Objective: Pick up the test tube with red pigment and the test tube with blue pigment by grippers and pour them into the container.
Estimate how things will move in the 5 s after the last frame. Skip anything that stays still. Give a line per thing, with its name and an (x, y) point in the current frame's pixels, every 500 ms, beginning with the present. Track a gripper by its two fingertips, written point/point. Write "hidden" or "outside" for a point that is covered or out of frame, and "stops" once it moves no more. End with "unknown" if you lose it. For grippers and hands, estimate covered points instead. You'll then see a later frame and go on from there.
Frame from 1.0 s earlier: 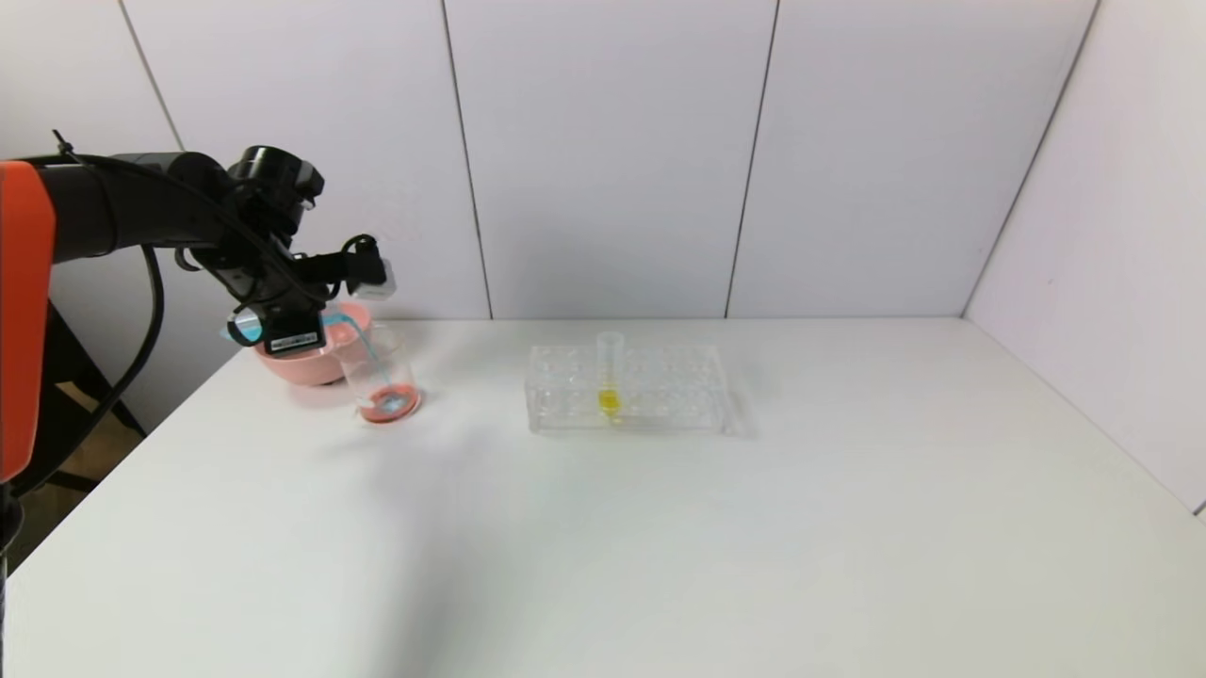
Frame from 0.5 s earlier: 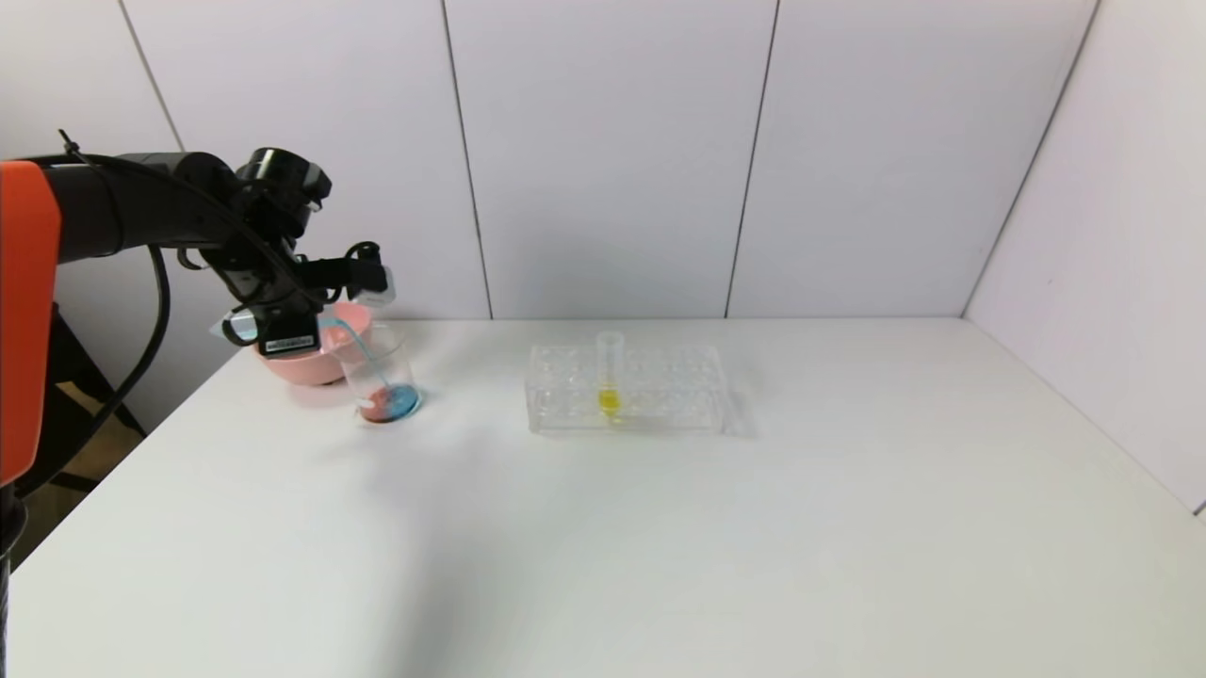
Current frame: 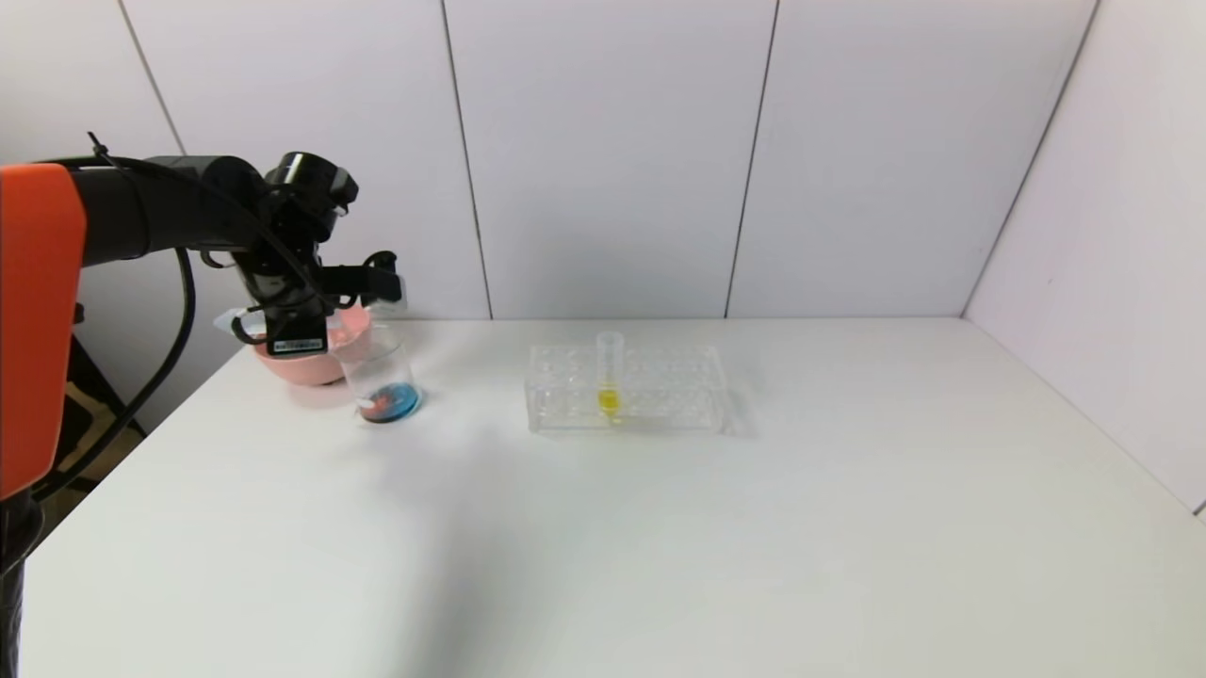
robot's left gripper: (302, 318)/(304, 339) (306, 310)/(311, 331) (320, 277)/(339, 288) (267, 277)/(293, 279) (209, 264)/(238, 260) (263, 259)/(288, 256) (289, 271)/(311, 269) (275, 275)/(326, 269) (301, 254)/(372, 248) (280, 277)/(359, 276) (94, 280)/(198, 293)

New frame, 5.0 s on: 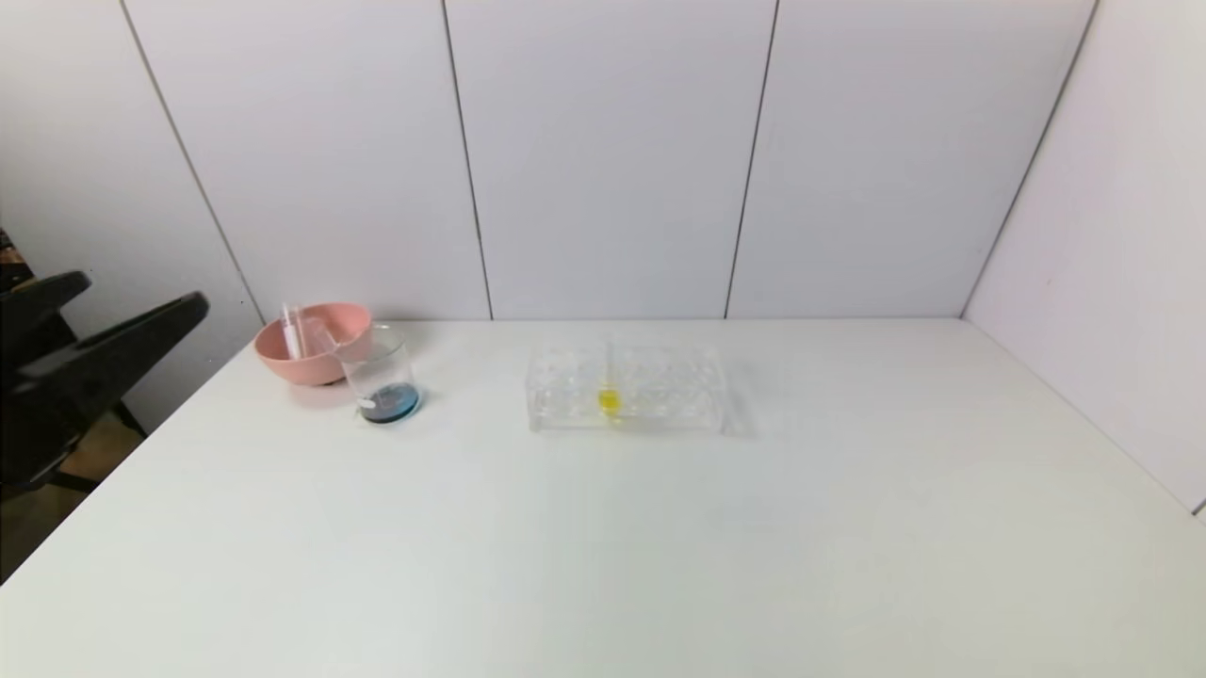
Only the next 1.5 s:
robot's left gripper: (94, 280)/(198, 293) outside outside outside

